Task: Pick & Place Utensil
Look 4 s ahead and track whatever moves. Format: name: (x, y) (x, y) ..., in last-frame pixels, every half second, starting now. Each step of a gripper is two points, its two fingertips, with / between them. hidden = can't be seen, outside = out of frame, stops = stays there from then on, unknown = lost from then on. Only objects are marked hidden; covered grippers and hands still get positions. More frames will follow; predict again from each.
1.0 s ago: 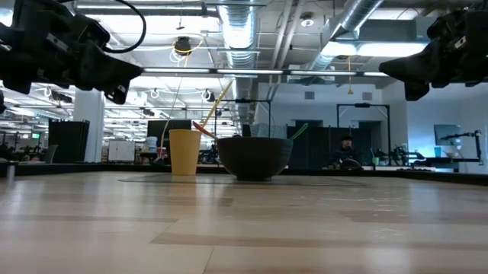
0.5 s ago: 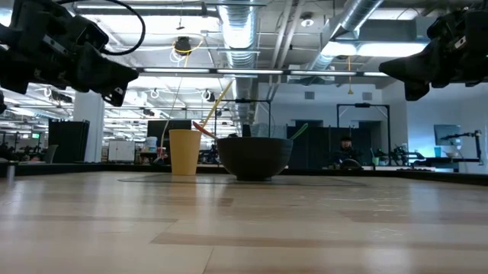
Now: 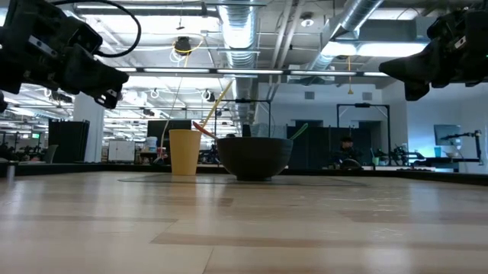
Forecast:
robot's left gripper: (127, 77)/(126, 77) (119, 79)/(118, 78) (118, 72)/(118, 71) stops

